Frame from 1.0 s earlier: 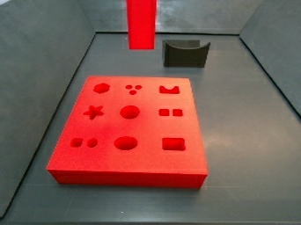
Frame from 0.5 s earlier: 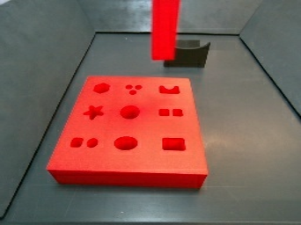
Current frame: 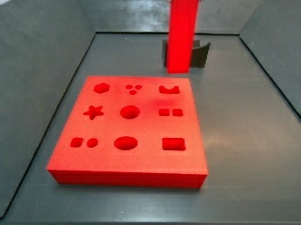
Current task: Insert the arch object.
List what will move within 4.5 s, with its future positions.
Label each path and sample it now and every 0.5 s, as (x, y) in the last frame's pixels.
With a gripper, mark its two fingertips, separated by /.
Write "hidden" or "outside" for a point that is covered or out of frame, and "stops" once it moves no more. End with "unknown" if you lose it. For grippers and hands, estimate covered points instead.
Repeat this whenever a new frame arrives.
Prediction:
red arch peg: (182, 29) (184, 36) (178, 41) (173, 47) (167, 53) (166, 52) (166, 51) (174, 51) (168, 60) (169, 78)
gripper: outside/(172, 1) (199, 11)/(175, 12) (195, 32)/(173, 32) (188, 34)/(166, 34) (179, 34)/(156, 33) (188, 34)/(166, 33) (178, 32)/(156, 32) (186, 32)/(164, 32) (179, 42)/(158, 41) (181, 60)/(161, 59)

